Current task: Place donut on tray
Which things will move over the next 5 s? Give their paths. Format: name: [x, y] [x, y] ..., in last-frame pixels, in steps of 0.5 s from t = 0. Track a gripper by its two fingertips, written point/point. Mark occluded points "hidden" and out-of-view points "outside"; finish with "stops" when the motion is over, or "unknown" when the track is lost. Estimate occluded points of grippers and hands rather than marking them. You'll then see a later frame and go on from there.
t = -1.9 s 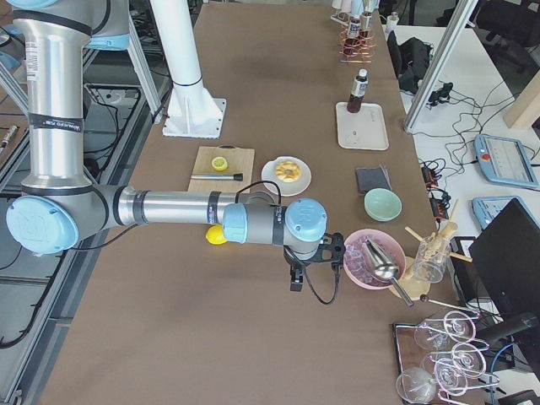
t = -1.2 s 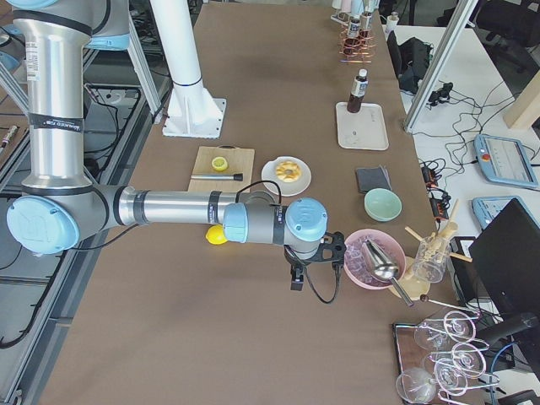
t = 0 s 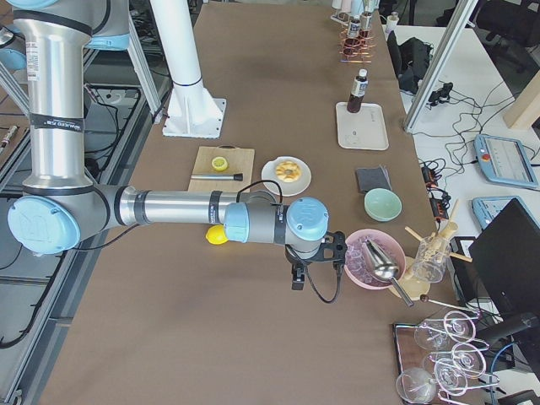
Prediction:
black robot gripper: [298, 289]/[298, 284] [297, 289]/[297, 284] [297, 289]/[297, 284] [297, 289]/[297, 284] [297, 289]/[297, 283] [304, 272]/[304, 267] [310, 256]/[311, 251] [306, 237]/[307, 232] [300, 217]/[301, 212] [293, 202]/[295, 196] [286, 202]/[287, 195]

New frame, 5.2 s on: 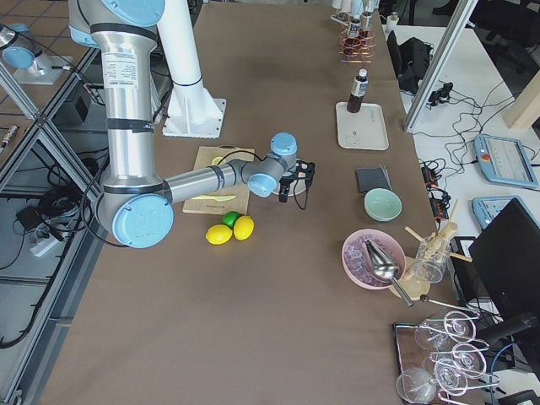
white plate: [286, 175] [286, 175] [291, 174] [303, 163] [317, 151] [330, 138] [340, 135] [350, 131] [358, 129] stops
yellow glazed donut: hidden hidden [294, 170] hidden hidden hidden hidden hidden [361, 126] stops
black robot gripper: [283, 202]/[284, 195] [283, 198]/[284, 194] [283, 196]/[284, 193] [294, 186]/[296, 182] [308, 175]/[310, 171] [321, 164]/[323, 159] [332, 157]/[334, 153] [343, 151]/[344, 147] [350, 146]/[352, 142] stops

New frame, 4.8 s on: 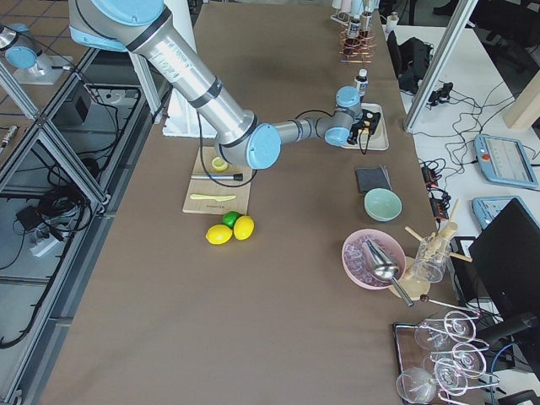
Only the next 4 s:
black robot gripper: [351, 146]/[353, 141] [346, 154]/[348, 149] [341, 163]/[343, 158] [326, 188]/[327, 182] [310, 225]/[310, 220] [307, 267]/[308, 262] [302, 282]/[304, 277] [297, 285]/[298, 280] [291, 287]/[293, 282]

